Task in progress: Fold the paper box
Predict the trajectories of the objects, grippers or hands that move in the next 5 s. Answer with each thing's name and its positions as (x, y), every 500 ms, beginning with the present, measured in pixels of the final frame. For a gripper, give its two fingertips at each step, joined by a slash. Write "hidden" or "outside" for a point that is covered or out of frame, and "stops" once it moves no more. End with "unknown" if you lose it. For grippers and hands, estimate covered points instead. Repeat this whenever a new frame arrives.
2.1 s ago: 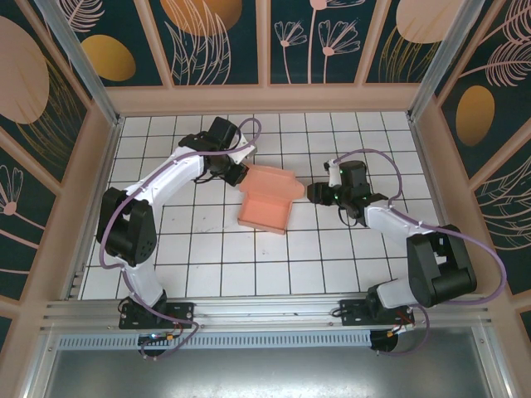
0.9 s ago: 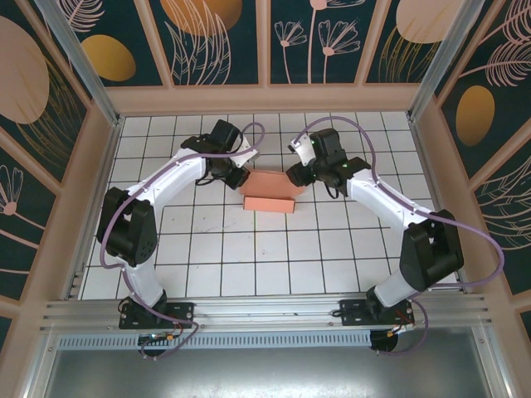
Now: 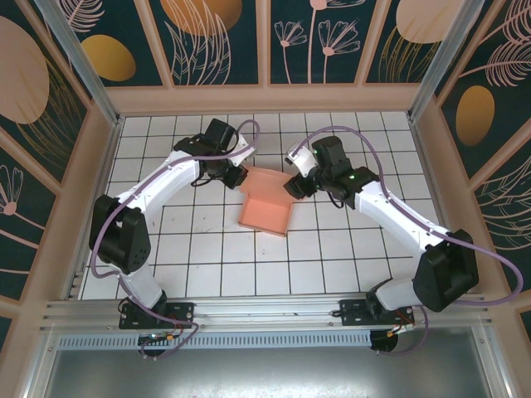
pink paper box: (269, 200) (272, 199) (274, 199) (274, 199) (275, 195) (275, 179) (275, 166) (273, 170) (271, 173) (272, 174) (272, 180)
robot's left gripper: (242, 178)/(242, 178) (243, 180)/(243, 180) (244, 180)/(244, 180) (243, 181)/(246, 182) (245, 183)/(245, 183) (247, 163)/(247, 163) (251, 151)/(251, 151) (252, 155)/(252, 155) (252, 159)/(252, 159) (253, 165)/(253, 165) (253, 171)/(253, 171)
robot's right gripper: (288, 183)/(302, 168) (303, 184)/(310, 178) (301, 185)/(304, 182) (303, 184)/(303, 183) (302, 184)/(302, 183) (300, 164)/(300, 164) (299, 155)/(299, 155) (296, 156)/(297, 156) (295, 163)/(295, 163) (297, 169)/(297, 169) (295, 177)/(297, 177)

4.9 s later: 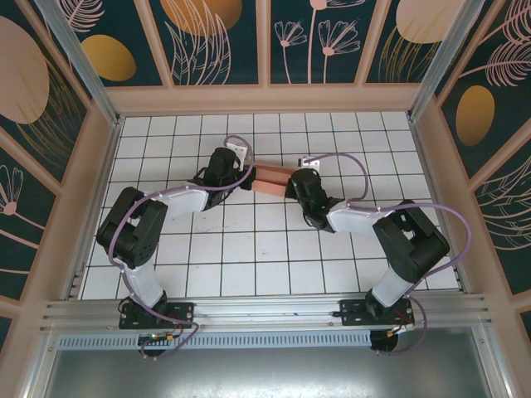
pink paper box: (271, 180) (274, 180) (274, 184) (275, 189) (274, 192) (272, 194) (273, 198) (274, 203) (275, 207) stops
robot's left gripper: (253, 170)/(253, 170) (252, 170)/(252, 170) (253, 172)/(253, 172) (253, 176)/(253, 176) (247, 185)/(251, 186) (231, 192)/(241, 196) (236, 159)/(250, 163) (252, 177)/(260, 179) (252, 198)/(258, 198) (252, 185)/(262, 186) (253, 193)/(259, 194)
robot's right gripper: (297, 176)/(297, 176) (287, 182)/(303, 181) (298, 182)/(317, 180) (291, 158)/(310, 161) (285, 170)/(303, 173) (278, 183)/(297, 183) (283, 192)/(303, 191) (292, 195)/(308, 199) (291, 185)/(302, 188) (295, 175)/(309, 180) (301, 198)/(314, 205)

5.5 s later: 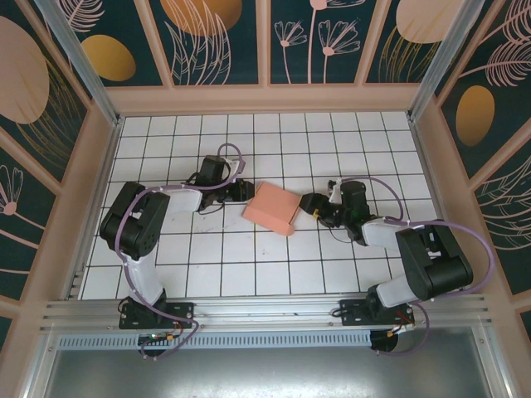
pink paper box: (273, 207) (270, 204) (269, 202) (269, 203) (269, 203) (273, 201) (290, 182) (290, 175) (286, 180) (282, 184) (282, 184)
robot's left gripper: (251, 191)/(255, 191) (247, 190)/(252, 190) (246, 191)/(251, 191) (247, 191)/(251, 191) (246, 193)/(252, 193) (232, 185)/(247, 189) (234, 181)/(257, 203) (245, 185)/(257, 205) (253, 177)/(263, 193) stops
robot's right gripper: (299, 202)/(309, 210) (295, 202)/(304, 210) (289, 199)/(297, 209) (288, 199)/(296, 210) (286, 198)/(291, 206) (292, 196)/(296, 204) (310, 179)/(313, 187) (310, 171)/(312, 180) (304, 178)/(305, 187) stops

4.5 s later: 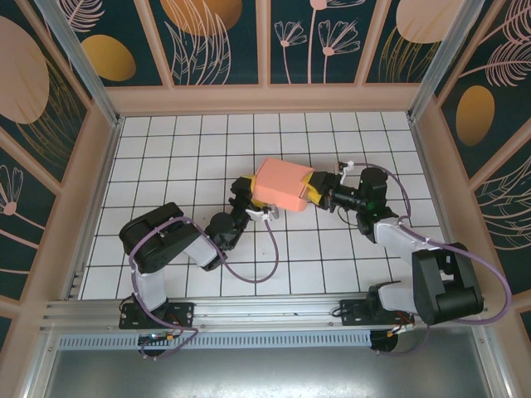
pink paper box: (282, 184) (282, 184) (282, 184) (283, 185) (283, 184) (283, 183) (281, 186) (277, 199) (274, 207) (271, 214) (270, 221)
robot's left gripper: (254, 177)/(262, 191) (255, 179)/(262, 190) (255, 179)/(262, 189) (254, 178)/(262, 190) (256, 179)/(262, 188) (256, 180)/(262, 187) (254, 180)/(260, 190) (250, 194)/(253, 206) (242, 205)/(244, 218) (241, 210)/(242, 222) (244, 214)/(245, 226)
robot's right gripper: (303, 180)/(304, 189) (302, 180)/(303, 189) (302, 180)/(304, 190) (303, 183)/(304, 190) (303, 182)/(304, 189) (302, 179)/(305, 191) (318, 162)/(327, 172) (320, 170)/(335, 173) (313, 177)/(329, 172) (290, 203)/(305, 188) (291, 214)/(306, 197)

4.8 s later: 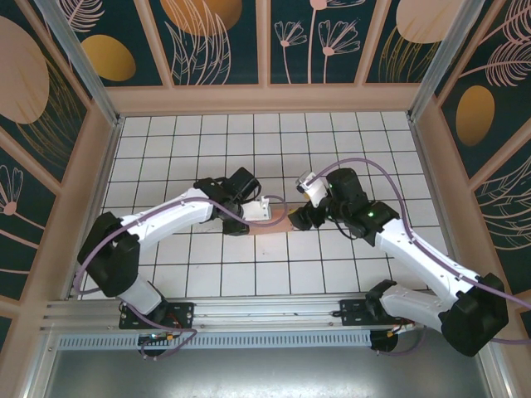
robot's left gripper: (241, 216)/(243, 228) (243, 212)/(246, 230) (246, 190)/(256, 220) (240, 203)/(250, 227) (250, 213)/(255, 229) (251, 216)/(255, 228) (252, 216)/(256, 228) (254, 213)/(258, 225) stops
robot's right gripper: (290, 213)/(305, 197) (292, 215)/(307, 198) (299, 205)/(315, 190) (298, 203)/(313, 192) (297, 206)/(303, 201) (296, 206)/(299, 203) (295, 202)/(295, 202) (294, 198)/(296, 197) (299, 204)/(302, 202) (297, 202)/(299, 200) (298, 200)/(303, 197)

